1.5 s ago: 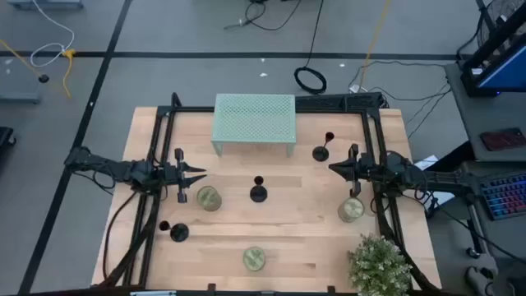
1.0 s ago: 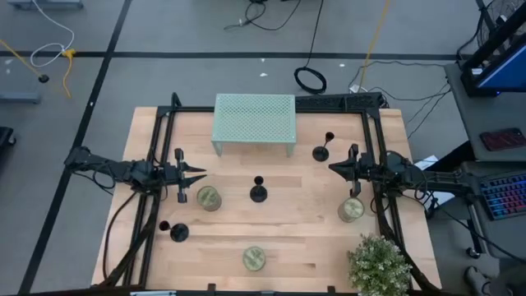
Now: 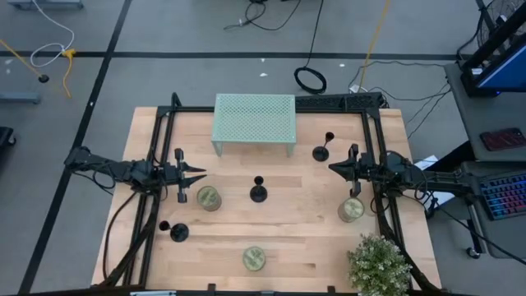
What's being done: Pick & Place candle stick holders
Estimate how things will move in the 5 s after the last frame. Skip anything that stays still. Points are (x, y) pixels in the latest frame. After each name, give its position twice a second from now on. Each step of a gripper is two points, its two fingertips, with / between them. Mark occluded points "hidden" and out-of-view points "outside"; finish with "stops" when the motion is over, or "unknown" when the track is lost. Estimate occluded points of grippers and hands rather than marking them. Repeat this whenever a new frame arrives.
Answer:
robot's right gripper: (330, 167)/(330, 167) (330, 167)/(330, 167) (330, 167)/(330, 167) (330, 167)/(330, 167) (330, 167)/(330, 167) (330, 167)/(330, 167) (330, 167)/(330, 167) (330, 167)/(330, 167) (330, 167)/(330, 167) (332, 158)/(332, 158) (324, 155)/(326, 149)

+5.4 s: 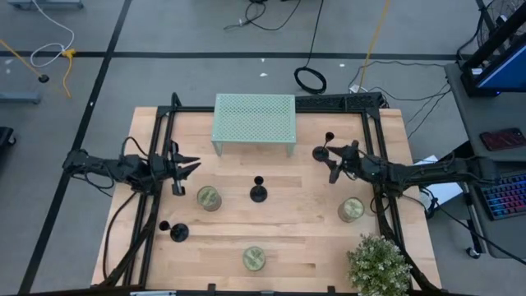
black candlestick holder: (323, 148) (323, 148) (324, 147) (318, 142) (305, 104) (285, 95) stops
robot's right gripper: (321, 155)/(327, 147) (326, 145)/(333, 139) (324, 142)/(328, 139) (319, 135)/(319, 135) (305, 98)/(306, 97) (281, 87)/(281, 87) (279, 88)/(280, 87) (282, 90)/(287, 84) (290, 151)/(291, 142) (268, 189)/(267, 180) (253, 190)/(253, 183)

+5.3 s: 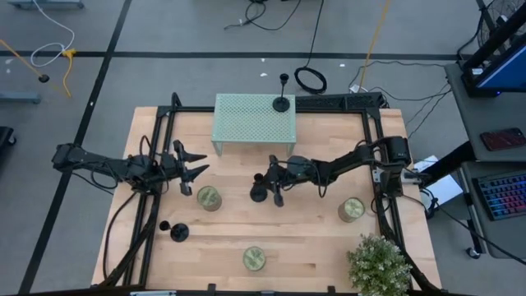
black candlestick holder: (258, 188) (256, 160) (252, 121) (252, 103) (256, 98) stops
robot's left gripper: (208, 157)/(209, 165) (207, 156)/(208, 164) (205, 154)/(207, 162) (205, 154)/(207, 162) (205, 154)/(207, 162) (206, 155)/(208, 163) (206, 155)/(208, 163) (207, 160)/(208, 168) (207, 165)/(208, 174) (196, 183)/(194, 191) (181, 189)/(178, 197)
robot's right gripper: (253, 184)/(253, 184) (256, 151)/(256, 151) (248, 107)/(248, 106) (252, 94)/(253, 94) (253, 91)/(254, 90) (252, 92)/(255, 89) (248, 97)/(254, 92) (252, 98)/(259, 93) (254, 102)/(261, 97) (253, 117)/(259, 111) (249, 131)/(254, 124)

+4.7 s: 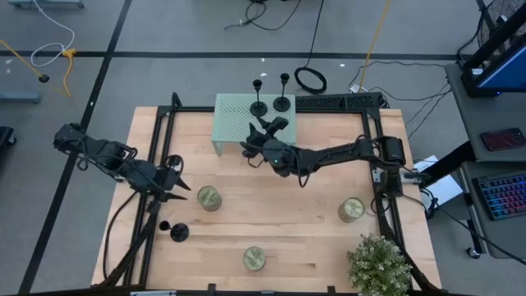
black candlestick holder: (174, 231) (174, 231) (174, 231) (176, 231) (188, 229) (206, 209) (219, 155) (225, 113) (227, 99) stops
robot's left gripper: (191, 190)/(187, 199) (170, 199)/(167, 207) (173, 227)/(168, 233) (176, 228)/(172, 233) (184, 229)/(183, 230) (203, 214)/(203, 215) (222, 148)/(223, 149) (225, 106)/(225, 107) (225, 96)/(226, 97) (226, 94)/(228, 96) (220, 91)/(224, 97)
robot's right gripper: (252, 123)/(258, 116) (249, 132)/(254, 125) (249, 131)/(254, 125) (249, 131)/(254, 125) (249, 131)/(254, 125) (262, 136)/(267, 128) (281, 161)/(285, 153) (282, 156)/(286, 148) stops

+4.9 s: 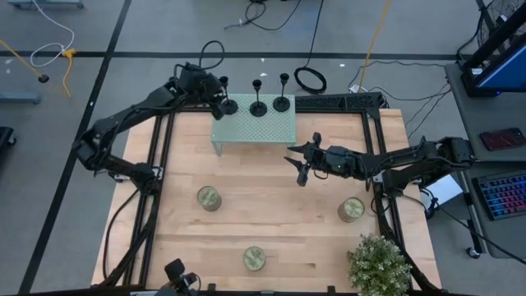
green candle in glass jar: (210, 198) (210, 198) hidden hidden hidden hidden (210, 198) (218, 195) (222, 160) (222, 131) (223, 126)
robot's left gripper: (221, 92)/(225, 96) (213, 110)/(216, 117) (214, 168)/(215, 172) (213, 192)/(214, 196) (211, 203)/(211, 207) (205, 199)/(206, 203) (202, 199)/(202, 203) (208, 204)/(208, 204) (216, 169)/(216, 169) (219, 136)/(219, 137) (223, 127)/(223, 129)

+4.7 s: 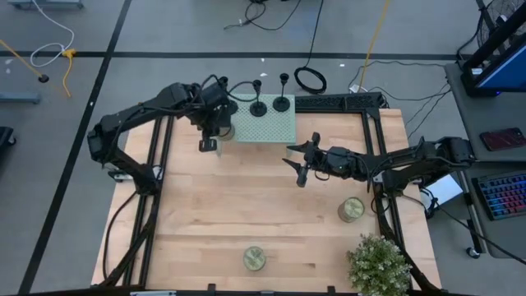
green candle in glass jar: (254, 259) (254, 259) (254, 259) (254, 259) (254, 259) (254, 259) (254, 259) (252, 248) (251, 220) (251, 212) (252, 207)
robot's left gripper: (219, 133)/(219, 133) (226, 124)/(226, 126) (226, 123)/(226, 125) (225, 162)/(225, 164) (235, 200)/(234, 202) (240, 199)/(238, 208) (240, 198)/(238, 207) (240, 198)/(238, 207) (239, 198)/(236, 208) (237, 200)/(235, 210) (240, 198)/(240, 207)
robot's right gripper: (282, 157)/(286, 147) (282, 158)/(286, 147) (281, 168)/(283, 157) (277, 195)/(276, 182) (275, 225)/(271, 210) (271, 272)/(261, 259) (266, 265)/(260, 259) (267, 251)/(262, 247) (266, 235)/(263, 232) (261, 229)/(258, 225) (260, 220)/(258, 214)

